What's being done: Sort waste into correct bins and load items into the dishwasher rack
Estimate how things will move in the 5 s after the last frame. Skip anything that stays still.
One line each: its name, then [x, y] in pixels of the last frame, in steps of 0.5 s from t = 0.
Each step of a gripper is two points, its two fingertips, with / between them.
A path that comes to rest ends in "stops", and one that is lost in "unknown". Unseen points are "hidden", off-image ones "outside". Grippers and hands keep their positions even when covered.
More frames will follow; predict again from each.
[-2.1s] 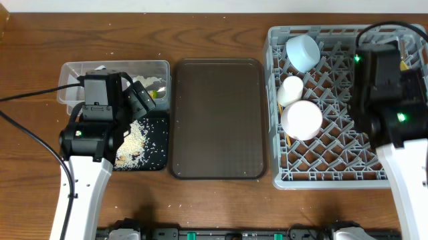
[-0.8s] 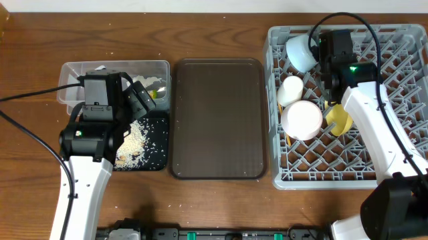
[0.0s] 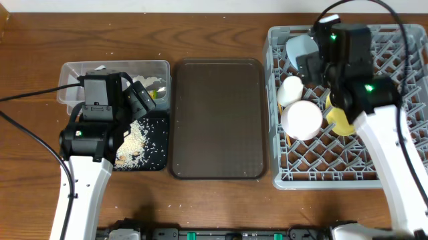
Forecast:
robot's right gripper: [301, 58]/[341, 47] [283, 69]/[319, 59] [282, 70]/[318, 60] [282, 70]/[318, 60] [299, 72]/[342, 59] [315, 135]/[360, 121] [307, 140]/[348, 128] [309, 135]/[348, 129] [307, 139]/[344, 134] [315, 136]/[354, 134] [318, 136]/[356, 136]

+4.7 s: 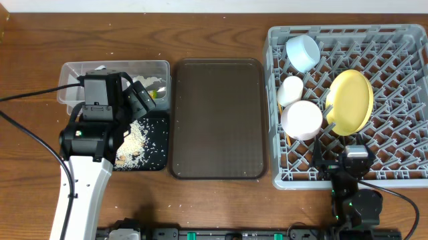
robot's left gripper: [113, 108]/[144, 91] [113, 108]/[144, 91] [113, 108]/[144, 91] [112, 118]/[143, 101] [114, 162]/[143, 146] [117, 138]/[144, 129] [122, 140]/[150, 133] [124, 137]/[157, 137] [121, 134]/[156, 138] [120, 134]/[156, 138] [118, 135]/[153, 137]

